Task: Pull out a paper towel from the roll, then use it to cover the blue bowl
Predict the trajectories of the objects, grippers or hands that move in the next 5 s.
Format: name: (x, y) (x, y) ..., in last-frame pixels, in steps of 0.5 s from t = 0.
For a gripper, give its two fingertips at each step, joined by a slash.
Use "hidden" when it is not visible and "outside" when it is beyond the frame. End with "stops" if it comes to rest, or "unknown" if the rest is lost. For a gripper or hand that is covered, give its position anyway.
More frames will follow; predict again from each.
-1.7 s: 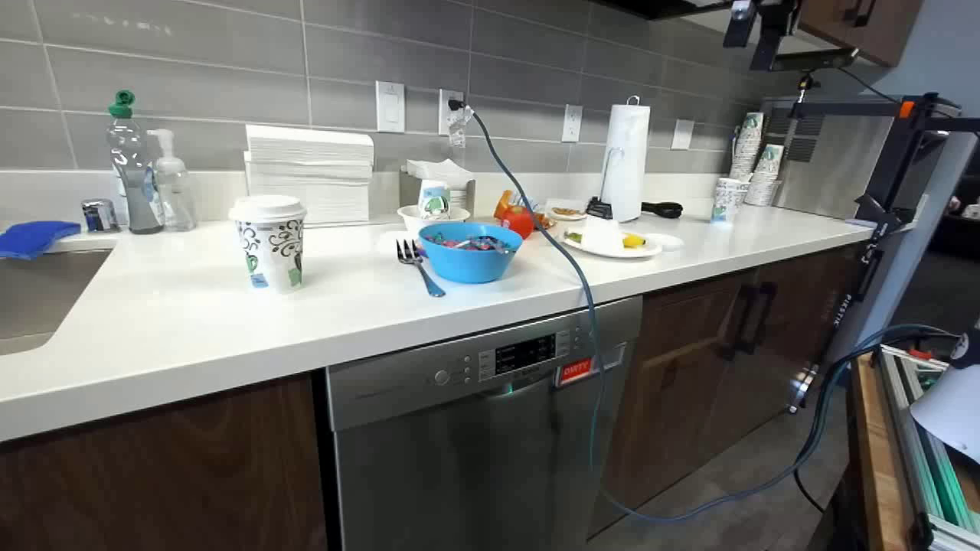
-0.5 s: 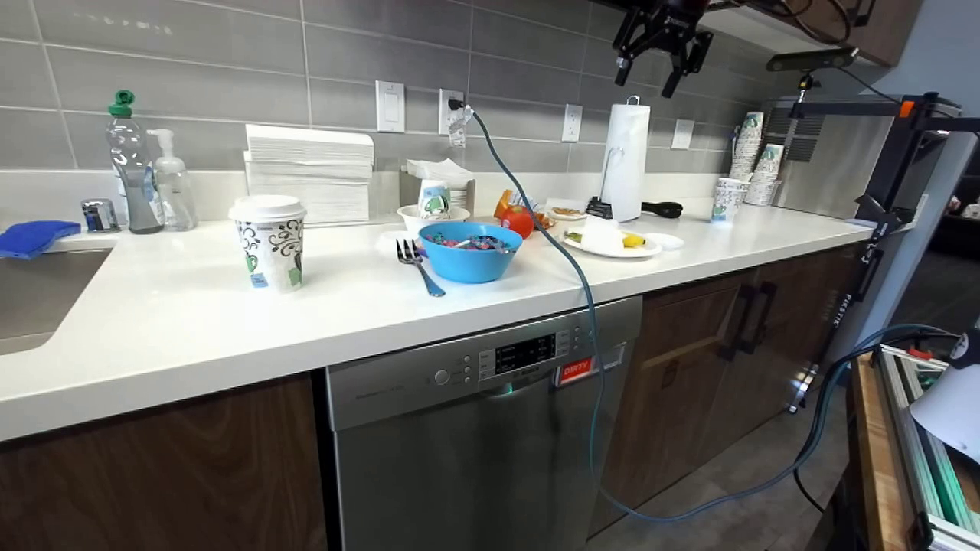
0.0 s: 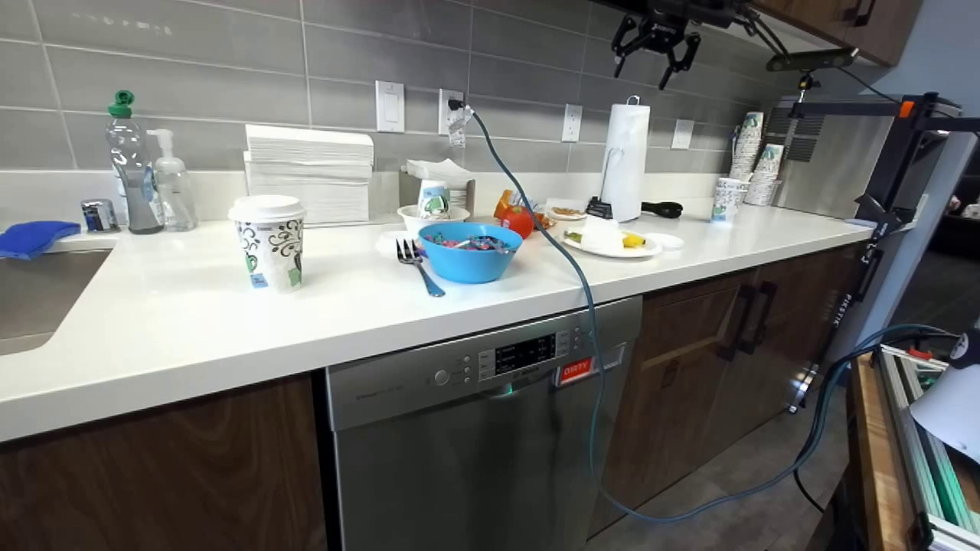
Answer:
gripper: (659, 88)/(618, 78) (667, 89)/(627, 79) (665, 86)/(626, 76) (655, 94)/(620, 83) (651, 95)/(619, 85) (652, 103)/(624, 94) (647, 117)/(622, 108) (657, 122)/(632, 117) (651, 125)/(642, 124) (635, 136)/(634, 136) (629, 142)/(629, 142)

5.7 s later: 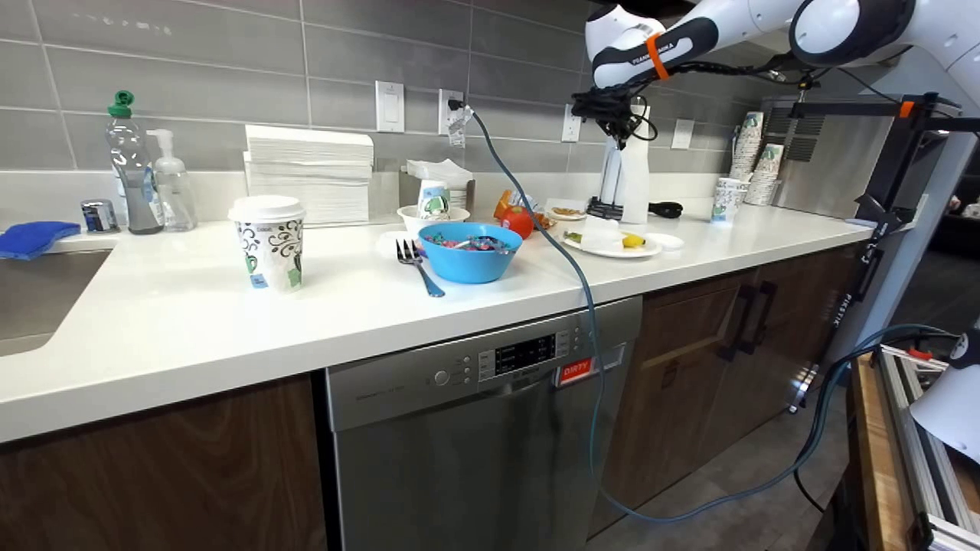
white paper towel sheet: (632, 167) (639, 171) (642, 171) (642, 173) (642, 174) (642, 176) (642, 181) (646, 189) (652, 199) (644, 204) (627, 204)
gripper: (624, 148)/(623, 148) (629, 152)/(629, 152) (627, 157)/(627, 157) (622, 164)/(622, 164) (623, 167)/(622, 167) (622, 175)/(622, 175) (622, 187)/(622, 187) (624, 203)/(623, 203) (628, 216)/(627, 216) (610, 203)/(610, 203) (580, 175)/(580, 175)

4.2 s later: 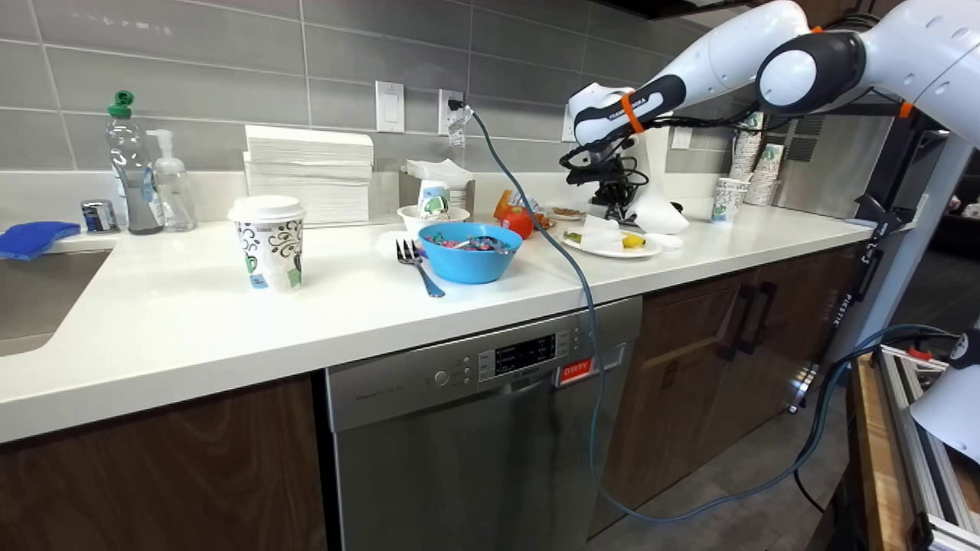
white paper towel sheet: (654, 204) (637, 204) (620, 204) (601, 201) (574, 184) (549, 165) (536, 153) (524, 175) (516, 201) (508, 223) (496, 232)
gripper: (627, 217)/(627, 217) (596, 188)/(596, 188) (572, 172)/(571, 172) (561, 165)/(561, 165) (558, 136)/(557, 136) (559, 88)/(558, 88) (537, 77)/(536, 77) (508, 92)/(507, 92) (488, 122)/(488, 122) (448, 159)/(448, 159) (419, 186)/(418, 186)

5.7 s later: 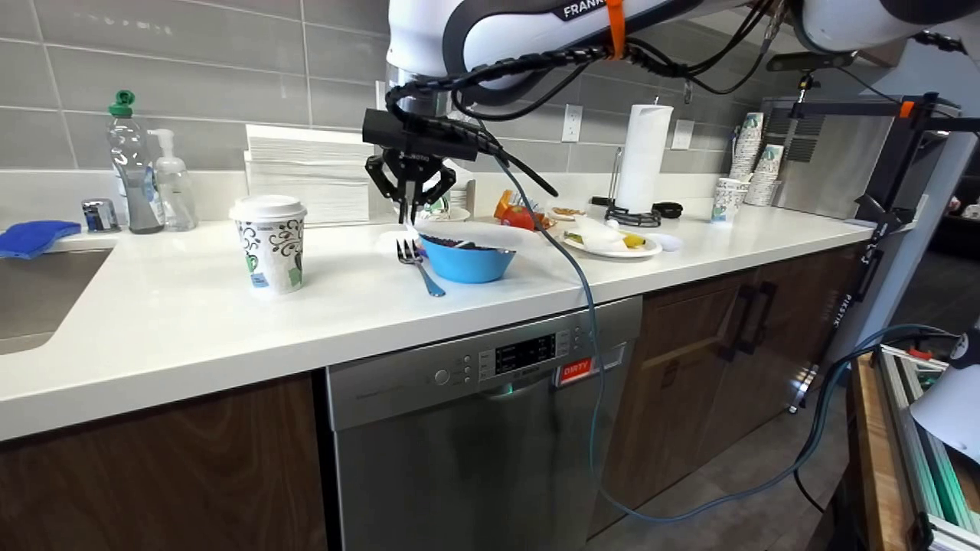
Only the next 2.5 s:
gripper: (411, 220)/(403, 219) (425, 192)/(383, 186) (459, 106)/(403, 99) (567, 44)/(519, 55) (615, 38)/(576, 46) (629, 59)/(597, 61)

